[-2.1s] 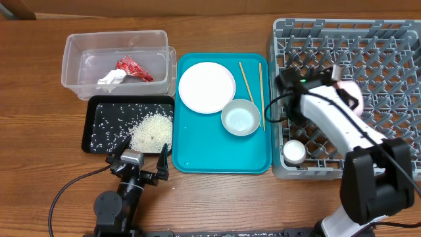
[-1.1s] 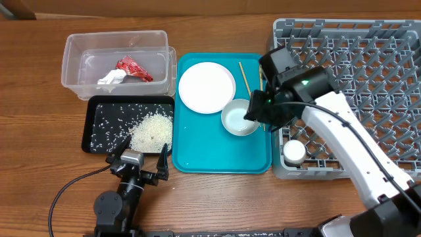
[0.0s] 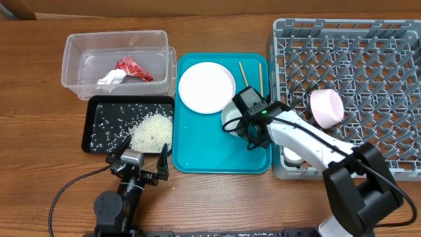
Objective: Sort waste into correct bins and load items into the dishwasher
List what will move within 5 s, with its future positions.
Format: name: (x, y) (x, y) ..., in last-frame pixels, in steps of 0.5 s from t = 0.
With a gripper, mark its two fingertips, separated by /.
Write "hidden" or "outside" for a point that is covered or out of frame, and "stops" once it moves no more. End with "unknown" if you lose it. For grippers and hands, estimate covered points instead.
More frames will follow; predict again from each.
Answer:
pale grey bowl: (241, 117) (237, 129) (287, 86) (409, 70) (409, 73) (396, 85) (383, 97) (369, 106) (362, 109) stops
robot's right gripper: (248, 133)/(254, 136) (257, 137)/(257, 137) (319, 85)/(319, 85) outside outside (418, 103)/(418, 103) (398, 102)/(399, 102) (355, 93)/(367, 90) (262, 96)/(279, 91) (238, 94)/(253, 89) (248, 99)/(258, 95)

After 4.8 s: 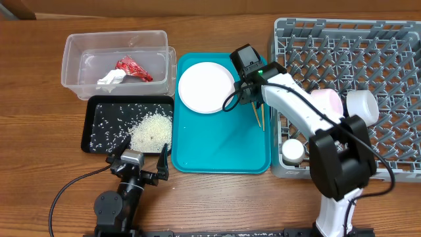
wooden chopstick: (250, 94) (246, 96) (265, 64) (278, 58) (282, 79) stops
wooden chopstick: (262, 97) (262, 97) (262, 97) (262, 97) (262, 97) (262, 97) (262, 97) (262, 97) (262, 97) (261, 96) (253, 105)
robot's right gripper: (248, 93)/(260, 89) (248, 103)/(249, 102) (252, 100)/(253, 100) (290, 66)/(291, 66) (259, 79)/(272, 77) (245, 83)/(255, 81) (253, 91)/(264, 89) (256, 98)/(259, 97) (256, 95)/(264, 93) (255, 95)/(264, 94) (254, 103)/(254, 103)

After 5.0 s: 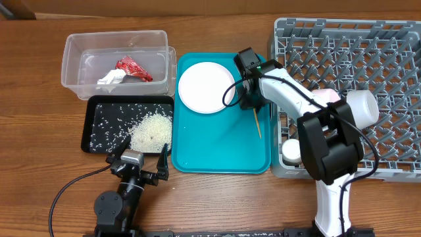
wooden chopstick: (253, 105) (271, 58) (282, 79) (282, 88) (282, 88) (282, 88) (282, 88) (282, 88) (282, 88) hidden hidden
pinkish white plate: (207, 88) (207, 88) (207, 88) (207, 88) (207, 88) (209, 92) (238, 78) (297, 42) (324, 45) (315, 58) (314, 59)
robot's right gripper: (254, 103)/(254, 103) (276, 65)/(276, 65) (283, 77)/(297, 76) (236, 86)/(251, 86) (226, 95)/(238, 98) (233, 104)/(233, 104) (263, 79)/(263, 79) (343, 55)/(343, 55) (349, 53)/(349, 53) (316, 58)/(329, 56) (252, 84)/(292, 73)

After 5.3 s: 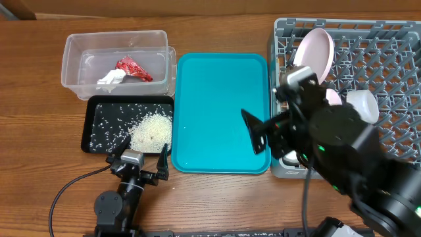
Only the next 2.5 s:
robot's right gripper: (244, 113)/(286, 92) (272, 131)/(316, 107) (324, 107)/(373, 104) (299, 134)/(335, 129) (292, 137)/(325, 131) (292, 137)/(325, 131)

